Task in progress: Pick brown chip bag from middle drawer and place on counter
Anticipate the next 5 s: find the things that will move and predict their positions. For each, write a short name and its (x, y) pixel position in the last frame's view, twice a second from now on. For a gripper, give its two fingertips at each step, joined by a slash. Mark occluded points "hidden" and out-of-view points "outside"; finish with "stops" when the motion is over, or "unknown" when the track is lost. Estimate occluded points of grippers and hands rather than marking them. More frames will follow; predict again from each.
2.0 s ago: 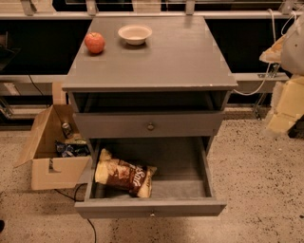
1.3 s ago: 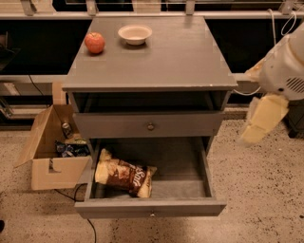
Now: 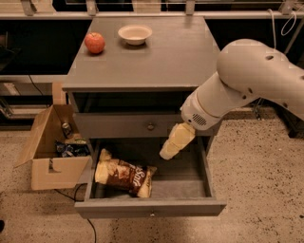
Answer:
brown chip bag: (125, 175) (125, 175) (125, 175) (125, 175) (125, 175) (125, 175) (124, 175) (124, 175) (123, 175) (116, 177) (108, 179)
robot gripper: (163, 157)/(181, 110) (155, 164)/(172, 121) (142, 178)/(157, 141) (128, 181)/(144, 149) (115, 182)/(132, 153) (113, 183)/(129, 156) (114, 185)/(130, 159) (115, 184)/(128, 160) (115, 183)/(126, 161) (112, 179)/(120, 163) (109, 174)/(113, 165)

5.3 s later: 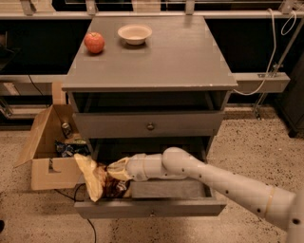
brown chip bag: (103, 180) (119, 174) (134, 168) (146, 159) (153, 132) (157, 103) (159, 92) (161, 84) (169, 53) (174, 35) (173, 30)
robot gripper: (107, 171)/(108, 167) (124, 165)/(125, 161) (140, 159)/(141, 155) (151, 151)/(152, 146) (157, 122)/(158, 117) (161, 90)/(162, 85) (162, 77)/(164, 72) (165, 70)/(167, 63) (173, 39)/(176, 33) (176, 18)/(179, 11) (175, 12)/(178, 5)

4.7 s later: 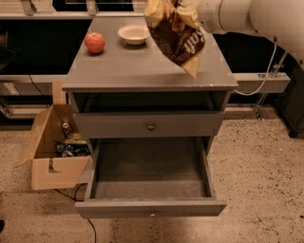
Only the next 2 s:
brown chip bag: (176, 29) (172, 31) (168, 36) (164, 42) (159, 48)
robot gripper: (177, 10)/(180, 3) (173, 13)/(177, 5) (171, 15)/(177, 5) (168, 18)/(179, 3) (166, 20)/(181, 1)

